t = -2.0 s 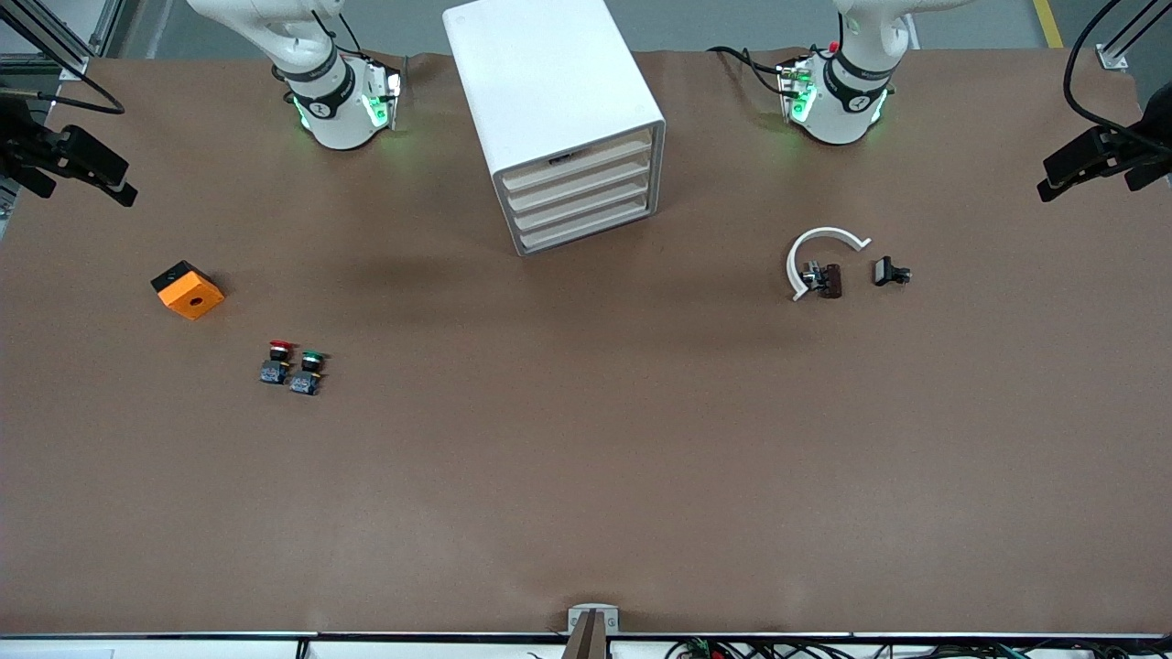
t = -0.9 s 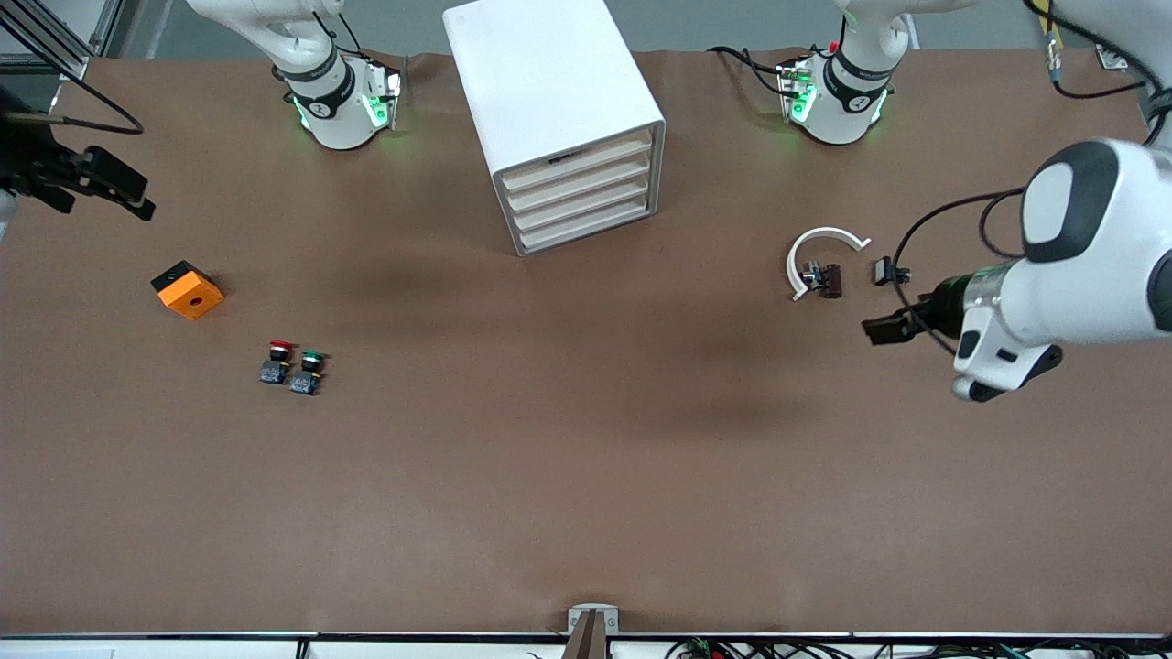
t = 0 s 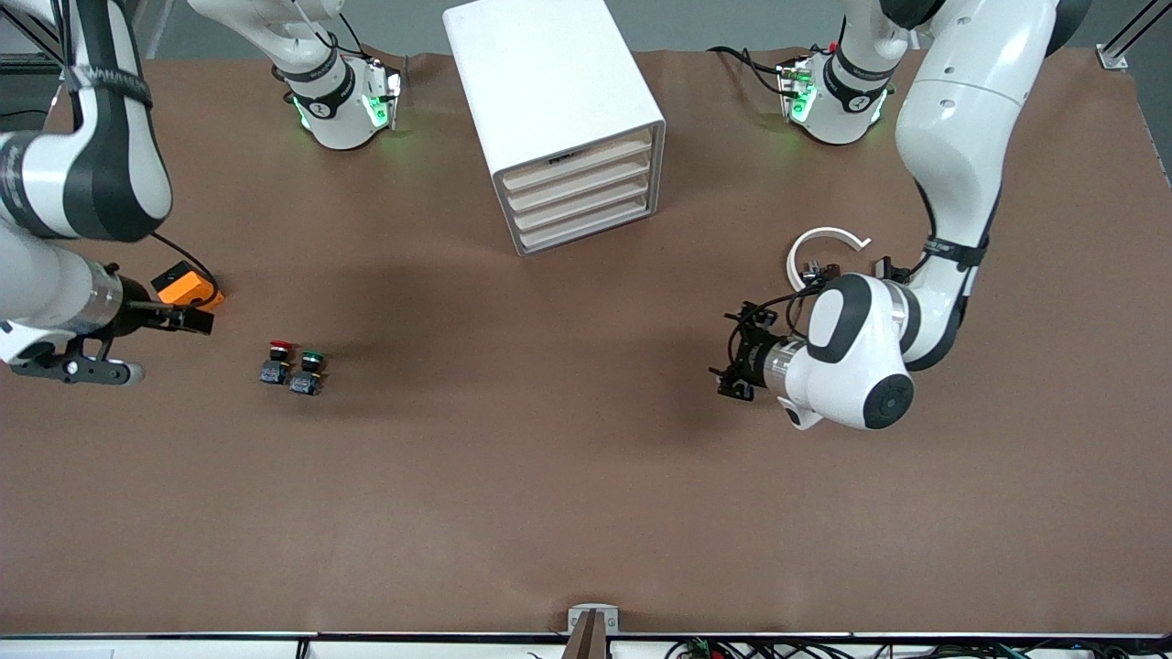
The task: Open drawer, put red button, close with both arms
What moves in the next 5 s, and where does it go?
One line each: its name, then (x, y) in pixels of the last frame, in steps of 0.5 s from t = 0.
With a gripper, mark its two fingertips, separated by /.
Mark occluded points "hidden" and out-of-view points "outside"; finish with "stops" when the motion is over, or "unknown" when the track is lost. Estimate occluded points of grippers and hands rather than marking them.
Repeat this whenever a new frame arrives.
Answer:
red push button: (276, 362) (276, 362) (276, 362) (276, 362) (276, 360) (270, 349) (279, 323) (328, 288) (440, 267) (551, 247) (585, 242)
white cabinet drawer: (575, 172) (575, 172) (575, 172) (575, 172) (575, 172) (575, 172) (576, 176) (580, 187) (586, 202) (592, 217) (593, 220)
robot's left gripper: (711, 367)/(725, 317) (647, 301)/(660, 257) (616, 255)/(619, 219) (605, 240)/(602, 213) (604, 209)/(601, 190) (599, 188)/(598, 178) (596, 181)/(595, 176) (608, 208)/(607, 203) (619, 252)/(619, 247) (635, 294)/(634, 271) (694, 359)/(696, 311)
robot's right gripper: (142, 321)/(205, 328) (188, 353)/(241, 359) (226, 365)/(274, 370) (238, 370)/(284, 374) (260, 370)/(280, 372) (262, 363)/(283, 365) (259, 330)/(281, 333) (310, 283)/(334, 292) (459, 221)/(478, 238) (545, 236)/(556, 257) (579, 243)/(589, 264)

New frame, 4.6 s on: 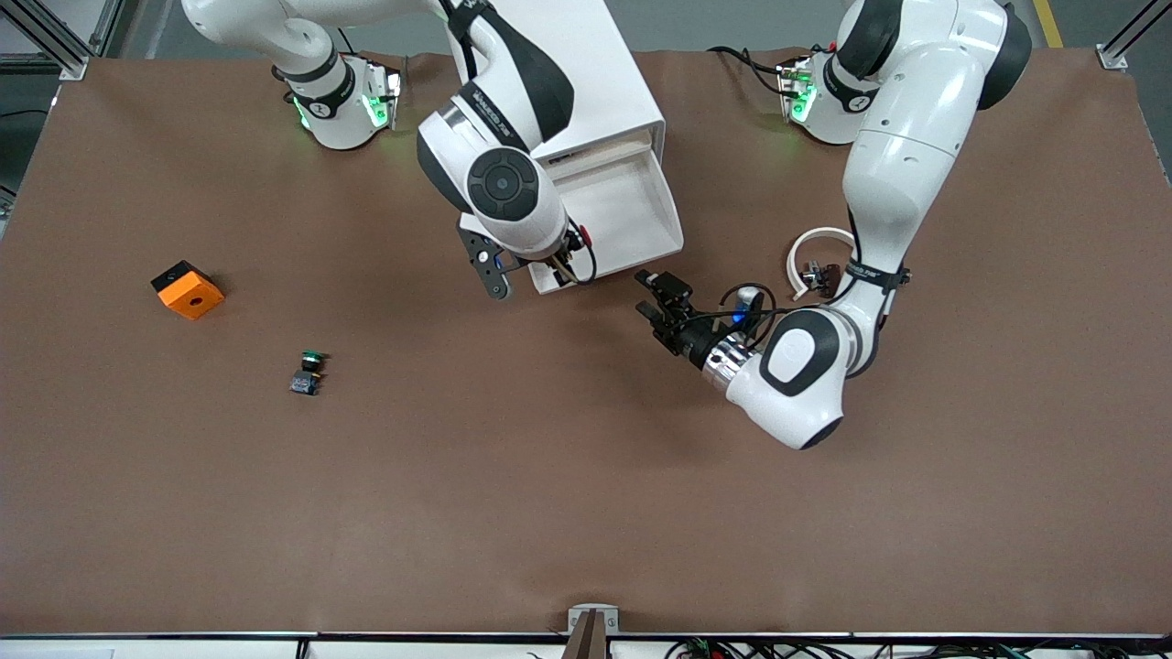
red push button: (568, 243) (588, 242) (608, 240) (608, 240) (608, 240) (608, 240) (606, 237) (599, 223) (588, 200) hidden hidden
white cabinet drawer: (593, 220) (593, 220) (593, 220) (593, 220) (593, 220) (593, 219) (592, 216) (588, 205) (578, 180) stops
robot's left gripper: (639, 303)/(638, 275) (711, 369)/(714, 320) (785, 393)/(797, 337) (765, 384)/(806, 345) (728, 367)/(779, 342) (675, 356)/(726, 338) (621, 316)/(668, 306) (608, 260)/(656, 251) (583, 215)/(630, 209) (575, 204)/(621, 198) (618, 276)/(666, 264)
robot's right gripper: (550, 241)/(561, 262) (584, 241)/(593, 261) (593, 232)/(605, 255) (582, 213)/(606, 261) (480, 185)/(520, 232) (343, 190)/(402, 220) (194, 218)/(258, 232) (129, 233)/(196, 239) (91, 234)/(158, 239) (72, 196)/(142, 201) (53, 191)/(125, 198)

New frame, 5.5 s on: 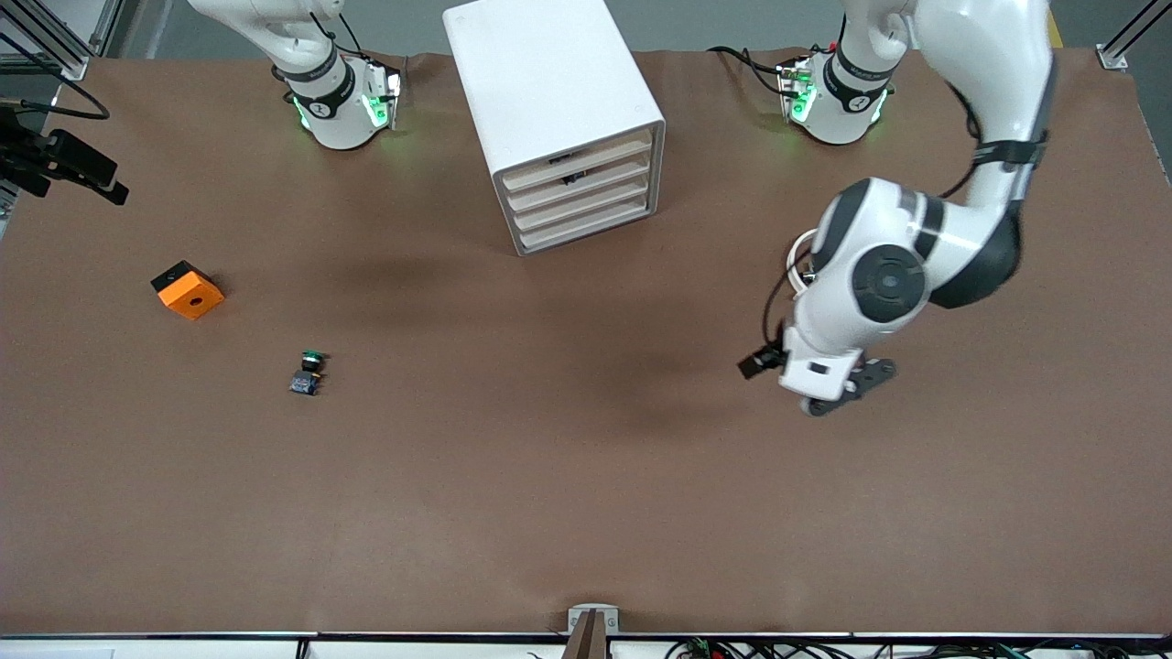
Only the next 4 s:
robot's left gripper: (751, 367)/(799, 341) (893, 382)/(945, 346) (1019, 281)/(1095, 259) (1043, 217)/(1123, 203) (1010, 200)/(1086, 191) (954, 208)/(1028, 207) (973, 203)/(1049, 201) (992, 201)/(1070, 195) unknown

